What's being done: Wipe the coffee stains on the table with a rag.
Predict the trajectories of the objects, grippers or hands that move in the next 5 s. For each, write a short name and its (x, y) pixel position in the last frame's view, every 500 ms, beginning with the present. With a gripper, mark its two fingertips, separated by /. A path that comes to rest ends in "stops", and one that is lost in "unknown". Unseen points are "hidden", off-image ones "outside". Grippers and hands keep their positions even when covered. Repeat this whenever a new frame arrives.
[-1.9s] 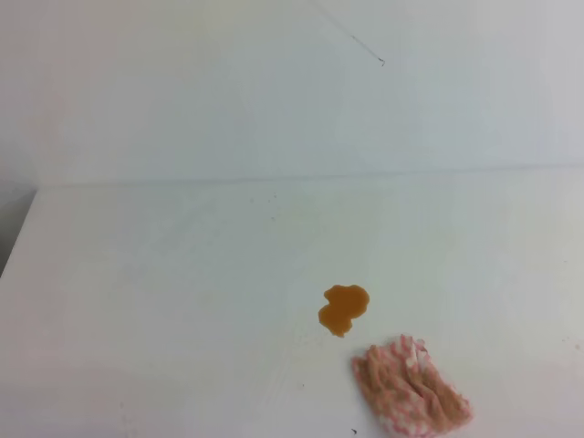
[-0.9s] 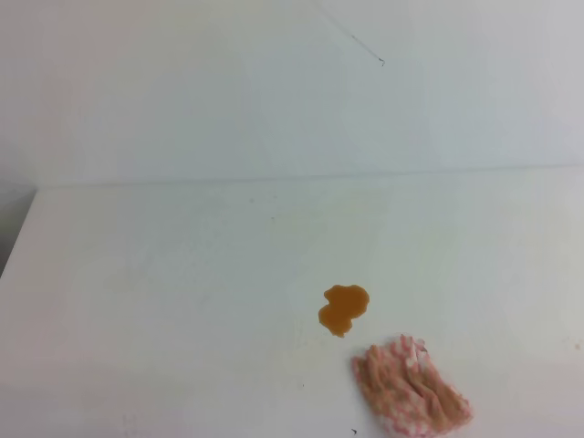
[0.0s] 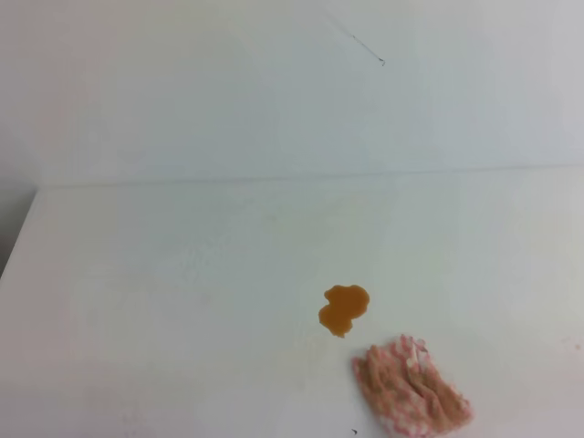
pink and white stained rag: (411, 389) (411, 389) (411, 389) (411, 389) (411, 389) (411, 389) (409, 388) (403, 366) (375, 259) (365, 271) (298, 327)
black robot gripper: outside outside outside outside outside (393, 394)/(404, 410) (396, 402)/(407, 413) (391, 378)/(400, 387) (359, 240)/(367, 247) (351, 273)/(359, 281) (292, 328)/(300, 337)

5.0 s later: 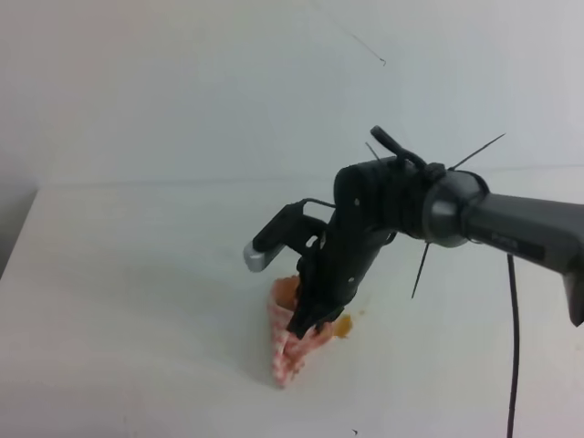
pink and white stained rag: (298, 327) (392, 310) (429, 307) (430, 305) (413, 316) (409, 320) (395, 339) (327, 391) (421, 306) (494, 301) (472, 345)
black robot gripper: (292, 328)/(300, 337) (377, 294)/(386, 301) (411, 290)/(420, 297) (412, 276)/(421, 282) (396, 244)/(422, 253) (371, 278)/(398, 295) (373, 331)/(389, 341) (307, 387)/(320, 392) (405, 293)/(418, 299) (480, 281)/(493, 288) (448, 311)/(470, 329)

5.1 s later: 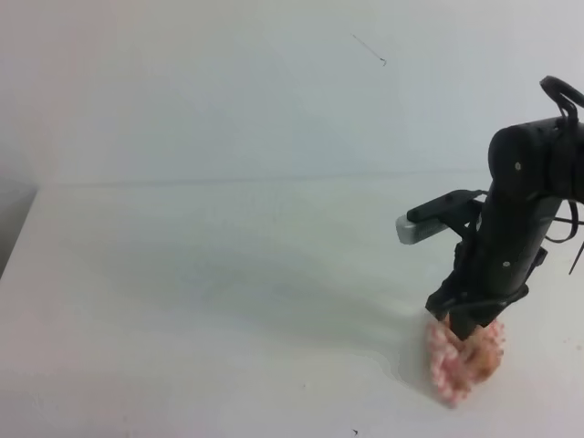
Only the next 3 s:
black robot gripper: (438, 315)/(463, 336) (541, 187)/(553, 203) outside outside outside outside outside

